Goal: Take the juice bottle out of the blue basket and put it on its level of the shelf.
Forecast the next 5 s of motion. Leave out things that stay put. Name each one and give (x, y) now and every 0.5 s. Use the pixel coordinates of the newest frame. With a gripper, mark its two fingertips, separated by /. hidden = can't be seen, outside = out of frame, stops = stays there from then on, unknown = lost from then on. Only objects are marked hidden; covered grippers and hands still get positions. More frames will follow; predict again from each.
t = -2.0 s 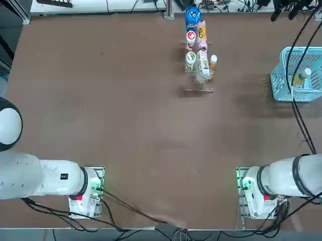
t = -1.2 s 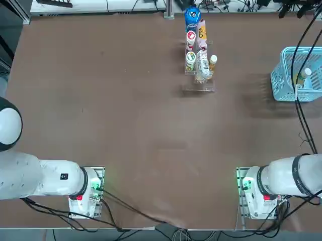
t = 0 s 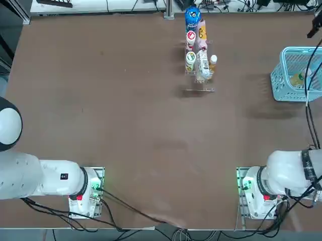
yellow juice bottle with white cap: (300, 77) (300, 77) (300, 77) (300, 77) (300, 77) (300, 77) (300, 77) (300, 77) (300, 77) (301, 77) (307, 72)
right gripper: (309, 37)/(321, 40) (309, 52)/(321, 55) (306, 63)/(321, 65) (303, 68)/(317, 69) (302, 71)/(316, 72) (300, 74)/(314, 74) (299, 75)/(312, 75) stops

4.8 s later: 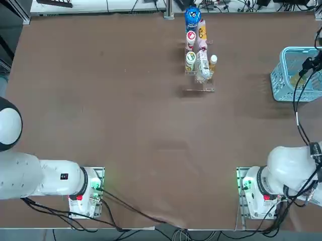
yellow juice bottle with white cap: (301, 77) (313, 66) (321, 52) (310, 37) (291, 35) (272, 32) (255, 32) (241, 34) (230, 38) (224, 42) (219, 45)
right gripper: (300, 75)/(310, 74) outside outside (317, 25)/(321, 28) (297, 25)/(301, 25) (276, 24)/(280, 22) (258, 26)/(262, 22) (243, 29)/(248, 24) (232, 34)/(237, 29) (226, 38)/(231, 33) (221, 41)/(226, 36)

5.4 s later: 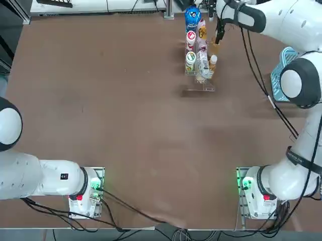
right gripper: (217, 44)/(221, 39) (215, 45)/(219, 40) (213, 47)/(218, 42) (212, 48)/(217, 43) (213, 47)/(218, 42) (217, 38)/(223, 32) (225, 25)/(231, 18) outside outside (261, 12)/(277, 8) (270, 20)/(288, 17)

